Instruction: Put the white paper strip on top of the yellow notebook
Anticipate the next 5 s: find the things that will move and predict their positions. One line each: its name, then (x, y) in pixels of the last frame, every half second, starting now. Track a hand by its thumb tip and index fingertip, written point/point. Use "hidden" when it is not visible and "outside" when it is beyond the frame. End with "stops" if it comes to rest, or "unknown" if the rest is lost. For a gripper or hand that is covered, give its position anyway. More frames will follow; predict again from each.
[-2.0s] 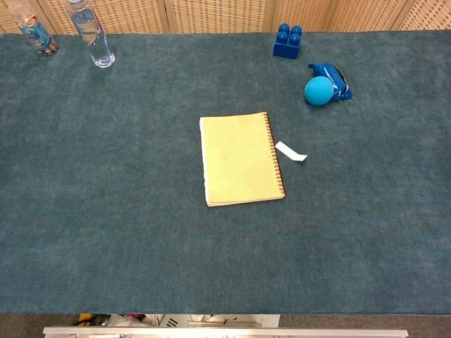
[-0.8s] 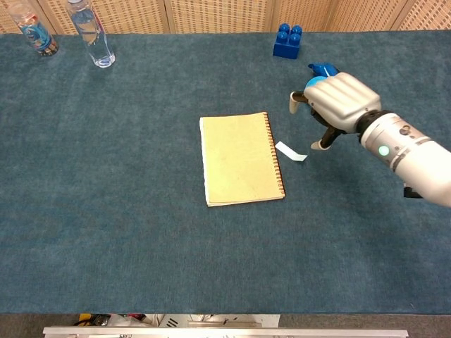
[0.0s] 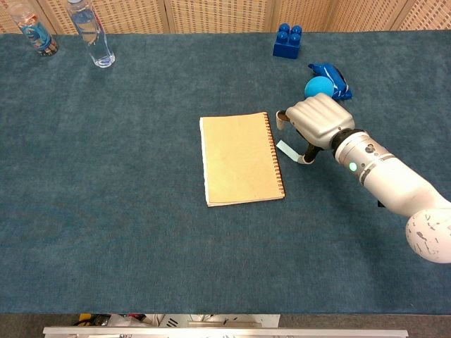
white paper strip: (291, 153) (295, 152) (296, 153) (298, 154) (298, 156) (282, 152) (260, 145) (252, 147) stops
five-fingered robot hand: (299, 160)/(280, 128) (300, 166)/(280, 134) (298, 165)/(286, 143) (296, 156)/(290, 145) (295, 151)/(293, 146) (282, 147)/(282, 143) (263, 141)/(263, 136) (255, 142)/(254, 137) (251, 145)/(250, 140) (251, 145)/(250, 141) (251, 151)/(245, 131)

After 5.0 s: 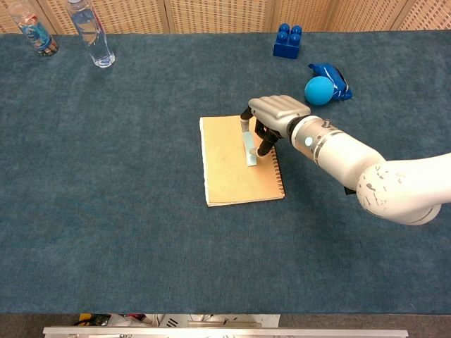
five-fingered robot hand: (251, 151)/(245, 131) (249, 151)/(237, 126) (259, 143)/(247, 141) (263, 151)/(251, 158) (266, 155)/(254, 164) (266, 156)/(254, 165) (267, 157)/(254, 166) (269, 154)/(257, 162) (273, 158)/(261, 167) (272, 156)/(260, 166) (283, 145)/(271, 149)

